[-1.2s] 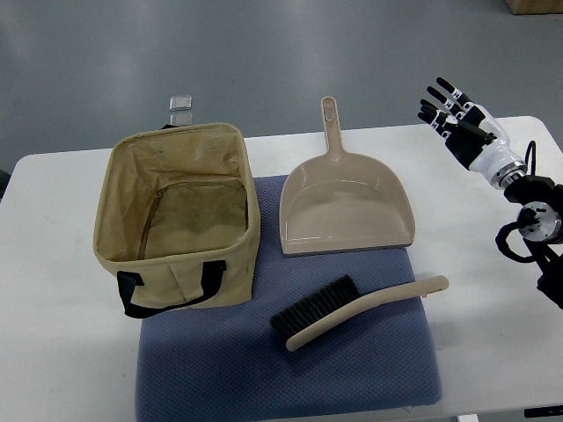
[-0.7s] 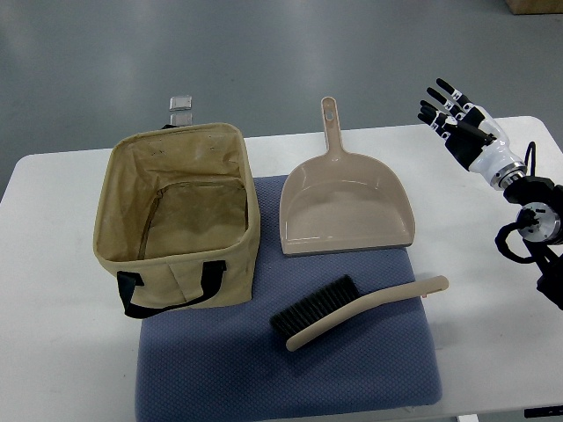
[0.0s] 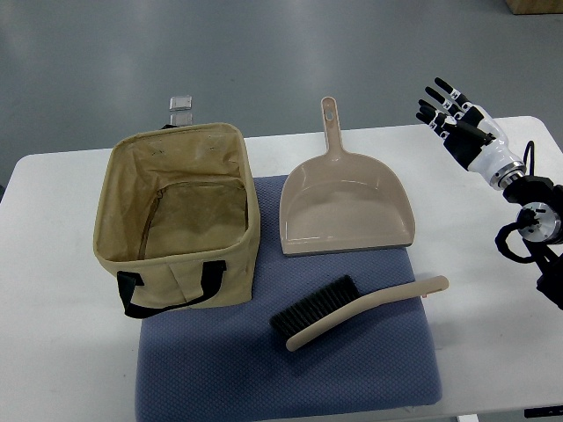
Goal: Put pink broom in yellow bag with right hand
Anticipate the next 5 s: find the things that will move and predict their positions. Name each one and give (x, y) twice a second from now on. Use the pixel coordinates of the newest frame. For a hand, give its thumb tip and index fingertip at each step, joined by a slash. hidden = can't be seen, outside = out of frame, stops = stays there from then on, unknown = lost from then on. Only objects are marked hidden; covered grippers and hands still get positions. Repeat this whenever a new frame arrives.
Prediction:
white and black five-fingered robot hand: (441, 128)/(436, 79) (445, 124)/(439, 76) (445, 125)/(438, 75) (445, 126)/(437, 75) (427, 172)/(407, 117) (405, 230)/(371, 171) (406, 270)/(361, 217) (409, 288)/(365, 251) (410, 302)/(369, 279) (404, 302)/(372, 285) (403, 283)/(383, 270)

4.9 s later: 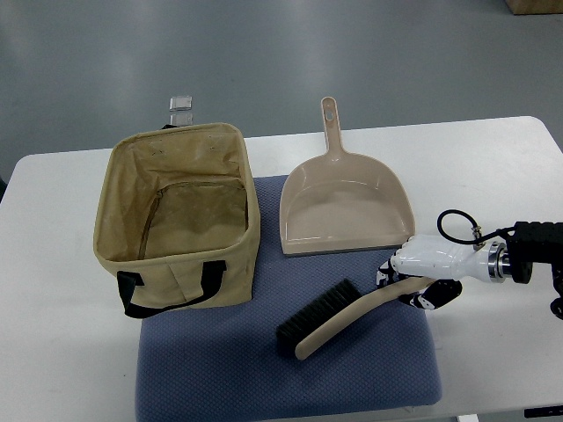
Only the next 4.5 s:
pink hand broom with black bristles: (349, 313) (368, 249) (361, 144) (257, 120) (185, 178) (193, 174) (184, 196) (182, 200) stops
white and black five-fingered robot hand: (399, 299)/(379, 285) (415, 221)/(396, 211) (416, 111)/(397, 100) (311, 73)/(288, 64) (227, 123)/(202, 118) (243, 113)/(215, 95) (295, 89)/(257, 19) (358, 94)/(329, 25) (422, 105)/(409, 52) (461, 113)/(457, 68)

